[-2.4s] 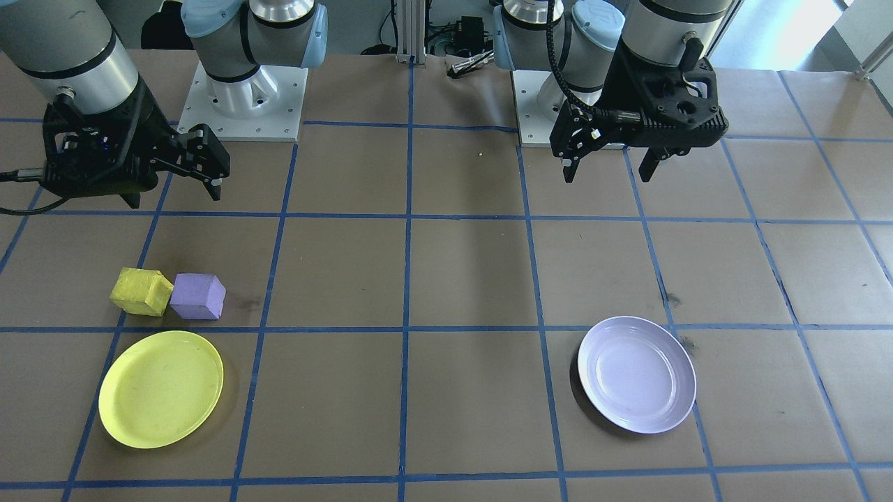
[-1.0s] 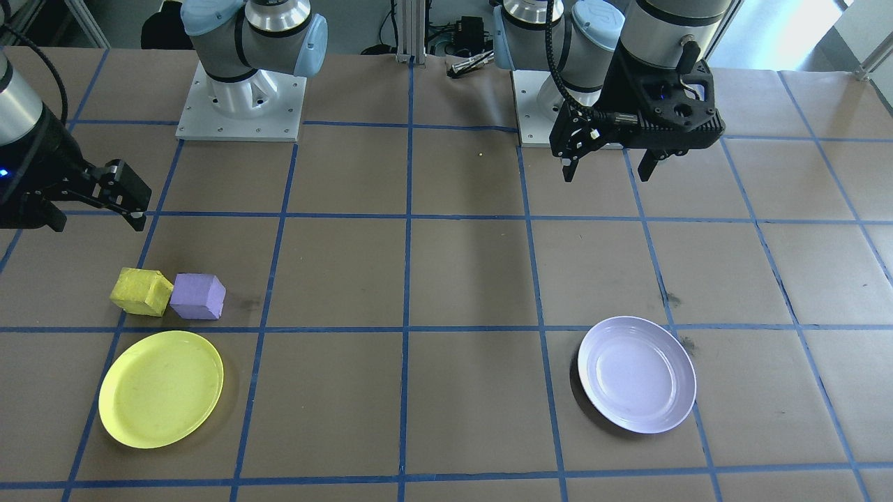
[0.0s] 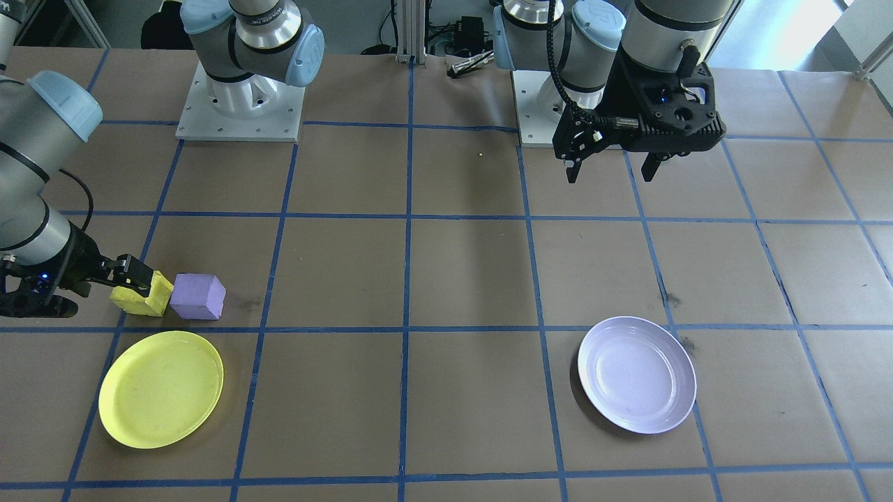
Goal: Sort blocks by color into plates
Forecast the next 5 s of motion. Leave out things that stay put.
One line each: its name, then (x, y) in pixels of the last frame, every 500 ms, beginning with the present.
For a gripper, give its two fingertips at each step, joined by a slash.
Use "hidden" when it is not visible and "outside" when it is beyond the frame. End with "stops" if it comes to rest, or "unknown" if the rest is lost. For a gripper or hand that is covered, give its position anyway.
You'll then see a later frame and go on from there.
yellow block: (142, 291) (142, 291) (138, 300) (129, 315) (121, 331) (126, 348) (140, 365) (152, 379) stops
purple block: (198, 296) (198, 296) (198, 296) (198, 296) (198, 296) (198, 296) (198, 296) (198, 296) (198, 296) (198, 296) (216, 294)
left gripper: (147, 291)/(81, 294) (159, 292)/(106, 294) (161, 300)/(113, 302) (153, 315)/(104, 317) (145, 329)/(96, 331) (151, 341)/(99, 346) (167, 352)/(110, 361) (183, 356)/(124, 368) (205, 322)/(149, 330) (223, 293)/(171, 298) (237, 289)/(192, 294)

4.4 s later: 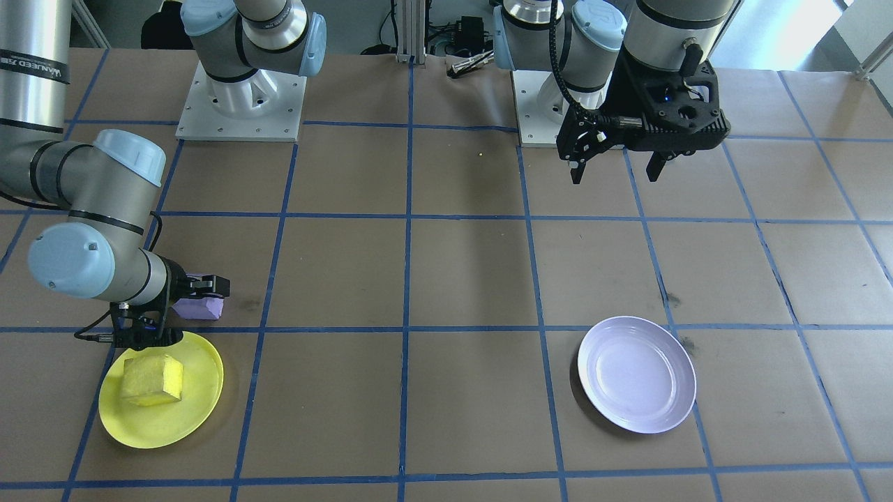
purple block: (198, 296) (201, 295) (282, 288) (364, 281) (427, 278) (451, 284) (460, 286) stops
left gripper: (223, 294)/(170, 298) (222, 290)/(177, 295) (306, 283)/(258, 288) (389, 276)/(339, 281) (452, 274)/(402, 278) (474, 278)/(428, 283) (438, 263)/(386, 264) (364, 234)/(301, 231) (291, 205)/(216, 198) (282, 194)/(206, 186) (280, 184)/(203, 176)
right gripper: (576, 184)/(652, 181) (576, 184)/(652, 181) (580, 185)/(655, 182) (584, 186)/(659, 182) (586, 187)/(661, 183) (586, 188)/(661, 184) (557, 210)/(630, 208) (510, 247)/(578, 247) (463, 283)/(526, 285) (453, 287)/(512, 289) (447, 289)/(502, 290)

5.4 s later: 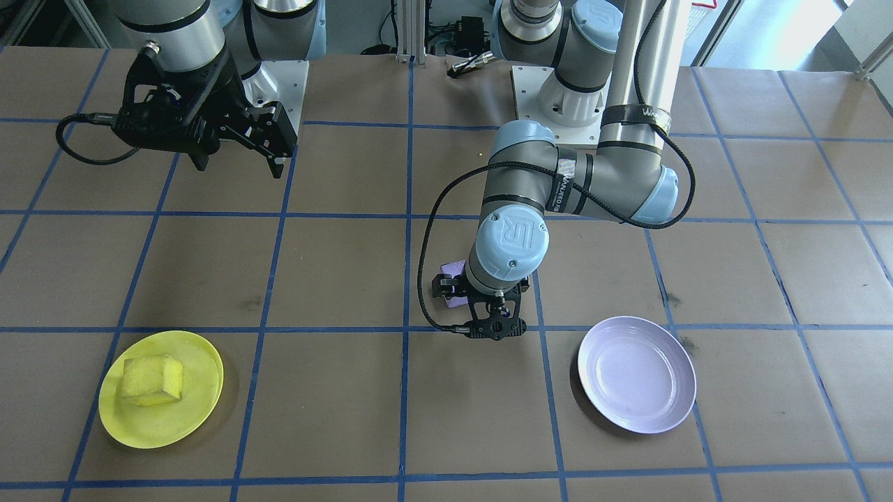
purple block: (462, 284) (463, 283) (464, 281) (470, 280) (551, 295) (612, 315) (633, 344) (654, 372) (661, 382) stops
right gripper: (442, 290)/(494, 290) (443, 288)/(492, 288) (443, 286)/(489, 286) (449, 285)/(492, 285) (529, 296)/(573, 300) (589, 310)/(635, 318) (608, 331)/(659, 342) (628, 352)/(684, 367) (624, 336)/(686, 346) (608, 300)/(677, 303) (593, 264)/(669, 261)

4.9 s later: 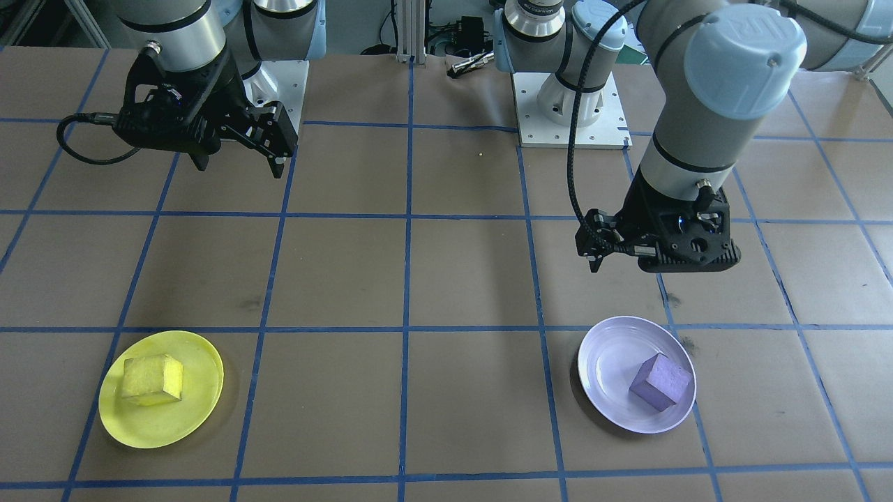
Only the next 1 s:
right gripper: (594, 271)/(670, 268) (588, 238)/(665, 237) (582, 206)/(660, 206)

